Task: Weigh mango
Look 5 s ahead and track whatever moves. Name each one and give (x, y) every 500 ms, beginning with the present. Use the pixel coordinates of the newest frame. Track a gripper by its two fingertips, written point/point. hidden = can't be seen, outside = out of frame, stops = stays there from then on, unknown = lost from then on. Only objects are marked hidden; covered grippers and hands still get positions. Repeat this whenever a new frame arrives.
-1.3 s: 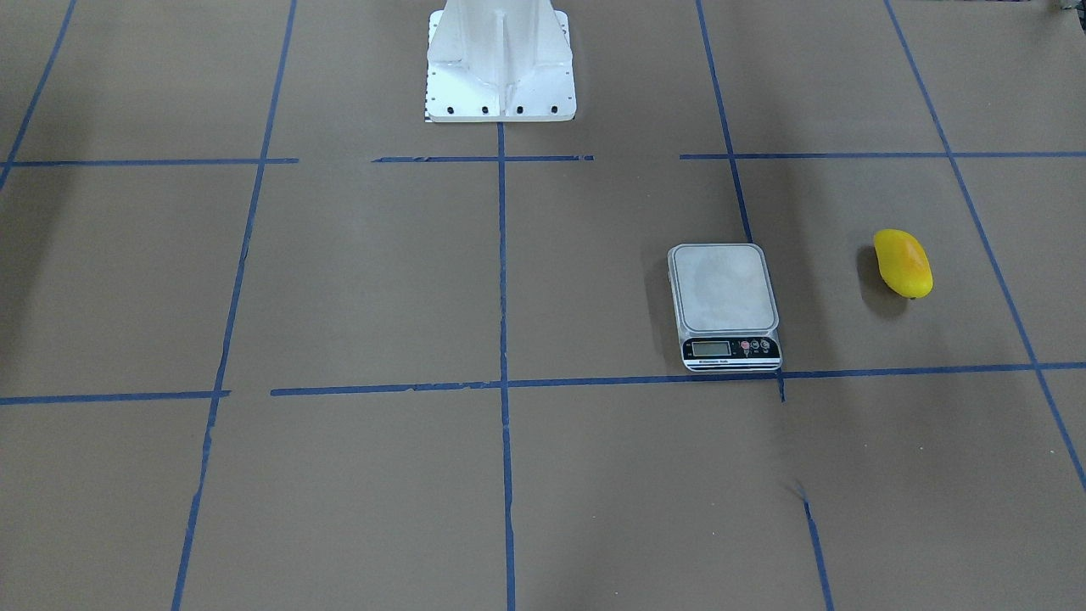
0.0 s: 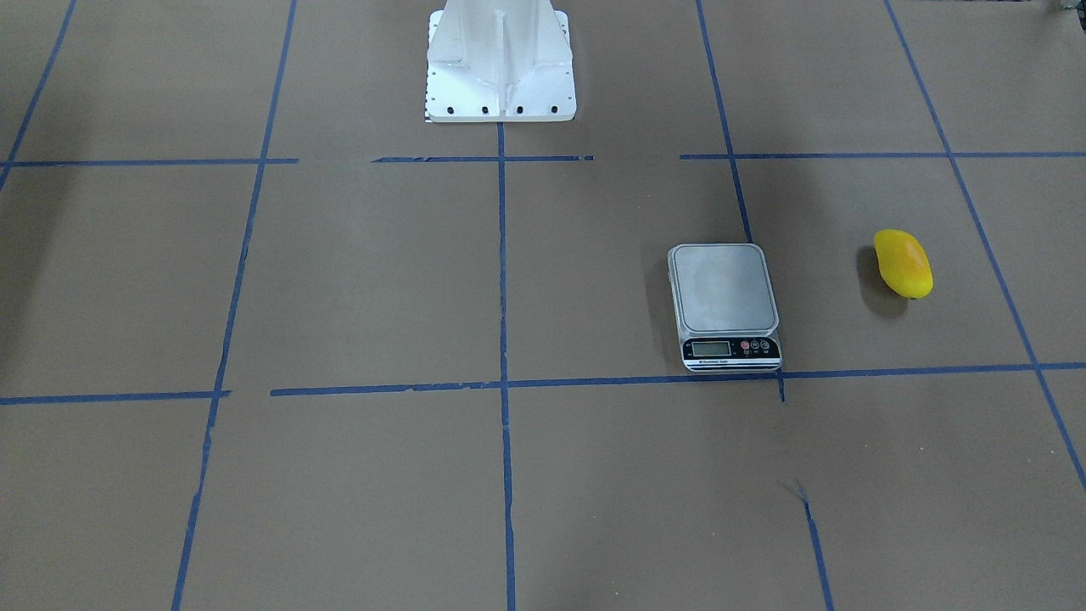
yellow mango: (903, 263) (903, 263) (903, 263) (903, 263) (898, 263) (881, 262) (865, 260) (825, 266) (790, 275) (771, 282) (752, 288)
black robot gripper: outside outside (894, 263)/(949, 265) (886, 262)/(938, 265) (876, 261)/(925, 264) (860, 260)/(909, 260) (844, 259)/(893, 257) (805, 264)/(854, 261) (774, 271)/(824, 268) (769, 274)/(823, 272) (763, 277)/(822, 276)

